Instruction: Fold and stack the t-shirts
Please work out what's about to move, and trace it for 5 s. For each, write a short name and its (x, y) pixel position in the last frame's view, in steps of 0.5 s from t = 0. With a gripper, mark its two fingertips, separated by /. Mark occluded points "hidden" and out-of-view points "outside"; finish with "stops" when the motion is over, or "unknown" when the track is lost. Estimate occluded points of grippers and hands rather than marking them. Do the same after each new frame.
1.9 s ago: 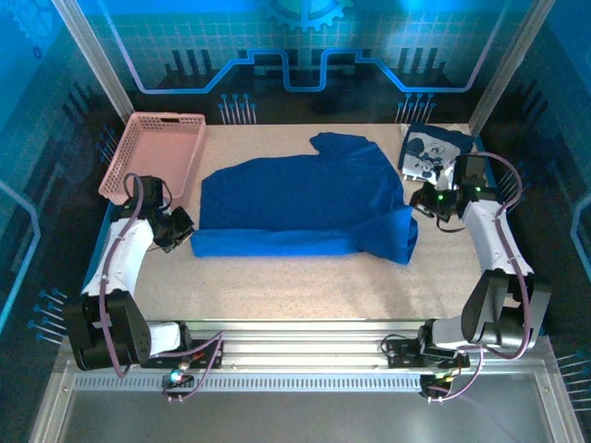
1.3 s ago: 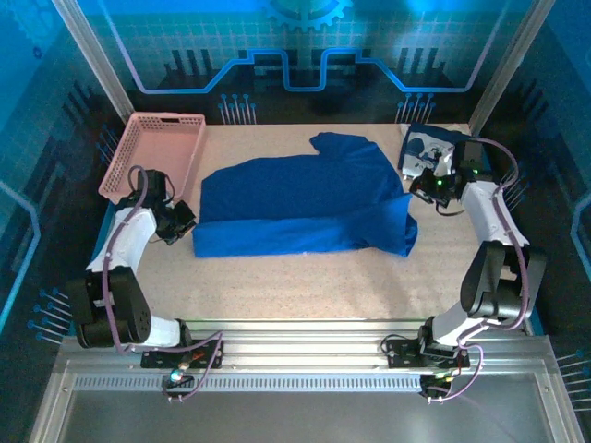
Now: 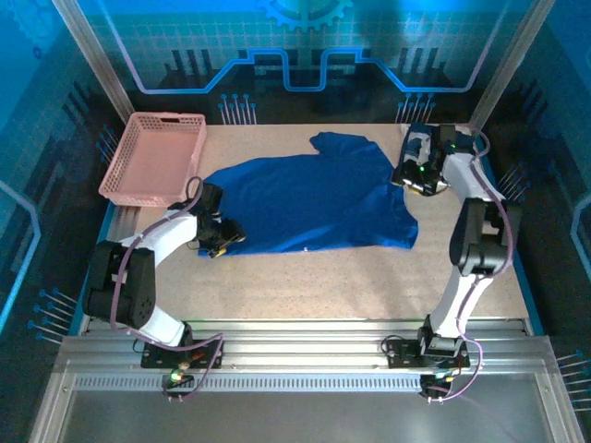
blue t-shirt: (310, 198) (310, 198) (311, 204) (314, 217) (315, 220) (315, 220) (315, 220) (316, 225) stops
robot's left gripper: (225, 249)/(240, 239) (225, 250)/(239, 240) (216, 253)/(230, 242) (204, 269)/(221, 257) (282, 193)/(300, 185) (338, 212)/(351, 208) (338, 212)/(351, 208) (336, 215)/(348, 211) (348, 222)/(360, 218) (355, 226)/(367, 222) (363, 234)/(376, 231)
robot's right gripper: (394, 182)/(408, 189) (391, 237)/(403, 245) (408, 247)/(408, 247) (413, 263)/(423, 270) (400, 215)/(412, 225) (383, 201)/(391, 208) (370, 210)/(380, 215) (379, 225)/(380, 226) (387, 238)/(387, 239) (391, 244)/(392, 244) (394, 261)/(394, 261)

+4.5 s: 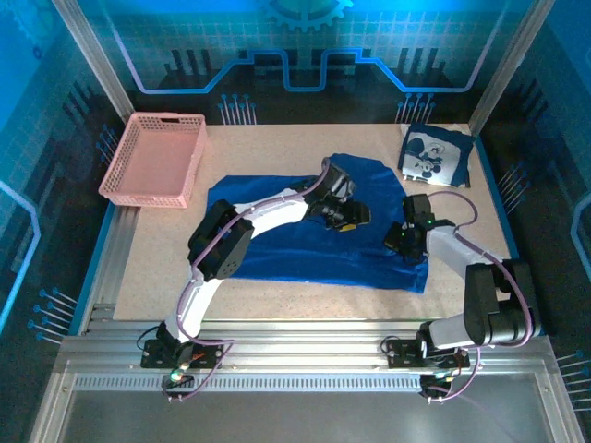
robot's left gripper: (355, 226)/(367, 222) (363, 234)/(376, 231) (366, 240)/(378, 242) (364, 243)/(375, 246) (370, 246)/(370, 246) (367, 236)/(368, 236) (353, 228)/(353, 228) (347, 224)/(347, 224) (348, 220)/(348, 220) (329, 217)/(348, 216) (261, 237)/(288, 230)
robot's right gripper: (391, 244)/(392, 245) (394, 261)/(394, 262) (394, 262)/(395, 262) (395, 262)/(396, 263) (396, 262)/(396, 263) (393, 253)/(410, 266) (396, 248)/(411, 262) (399, 242)/(410, 253) (401, 249)/(402, 250) (401, 249)/(402, 250) (412, 254)/(419, 259)

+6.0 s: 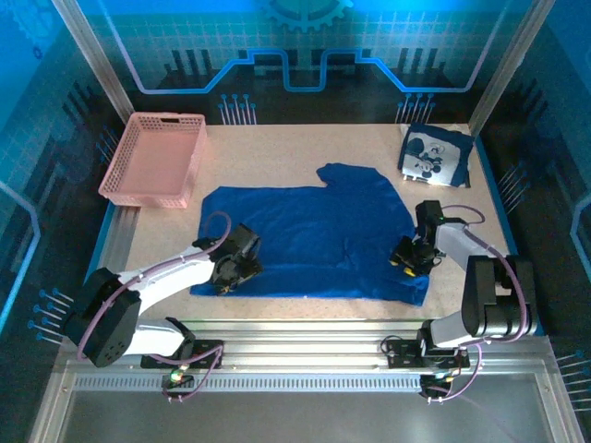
robot's left gripper: (228, 284)/(253, 270) (217, 197)/(245, 179) (216, 195)/(238, 182) (216, 200)/(237, 188) (210, 199)/(229, 189) (210, 192)/(227, 183) (214, 194)/(218, 193) (220, 192)/(220, 191) stops
robot's right gripper: (394, 262)/(405, 270) (375, 176)/(396, 184) (354, 155)/(371, 158) (352, 169)/(369, 171) (353, 167)/(369, 169) (353, 172)/(368, 174) (354, 164)/(370, 166) (356, 163)/(370, 166) (358, 165)/(367, 167) (354, 170)/(354, 170) (346, 179)/(347, 179)

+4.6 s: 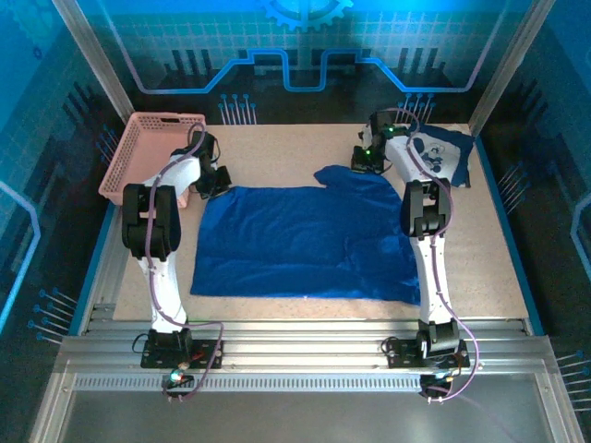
robot's right gripper: (352, 169)/(353, 169) (342, 186)/(343, 186) (343, 167)/(354, 168) (350, 178)/(362, 182) (345, 187)/(355, 192) (346, 184)/(350, 187) (349, 170)/(350, 170) (359, 157)/(360, 158) (367, 159)/(367, 159) (381, 162)/(381, 162) (389, 173)/(390, 173)

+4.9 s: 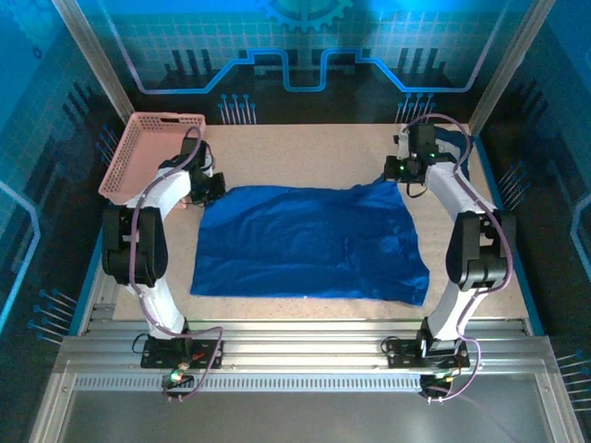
blue t-shirt: (310, 241) (310, 245) (310, 249) (310, 256) (311, 261) stops
robot's left gripper: (219, 195)/(219, 194) (210, 200)/(210, 200) (204, 203)/(205, 203) (204, 220)/(205, 220) (205, 236)/(206, 236) (190, 233)/(208, 224) (237, 202)/(257, 195) (268, 214)/(286, 209) (263, 212)/(282, 207) (262, 212)/(280, 208) (258, 221)/(277, 218)
robot's right gripper: (388, 172)/(389, 172) (398, 183)/(399, 183) (401, 196)/(402, 196) (403, 225)/(404, 225) (404, 244)/(405, 244) (398, 255)/(412, 262) (385, 231)/(403, 238) (371, 222)/(385, 222) (370, 228)/(382, 227) (369, 236)/(380, 234) (374, 238)/(375, 237)

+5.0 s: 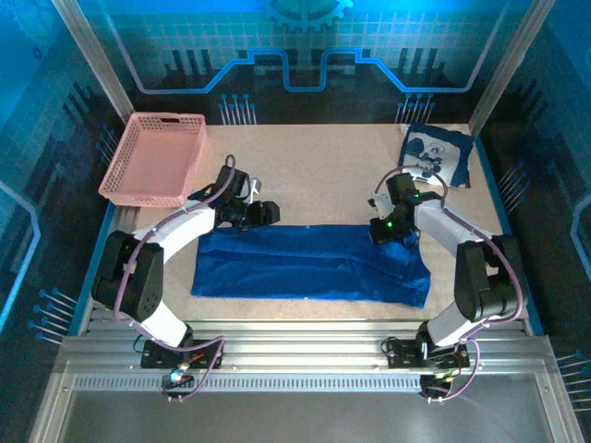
robot's left gripper: (258, 221)/(277, 217) (256, 226)/(275, 222) (257, 231)/(276, 226) (270, 223)/(289, 220) (267, 228)/(286, 224) (250, 228)/(270, 223) (241, 235)/(257, 231) (228, 261)/(244, 255) (220, 244)/(234, 235) (221, 254)/(235, 246) (210, 273)/(224, 264)
robot's right gripper: (374, 238)/(375, 237) (364, 268)/(366, 268) (352, 289)/(366, 288) (365, 261)/(378, 264) (329, 274)/(338, 274) (332, 251)/(349, 253) (333, 251)/(349, 254) (339, 253)/(356, 256) stops

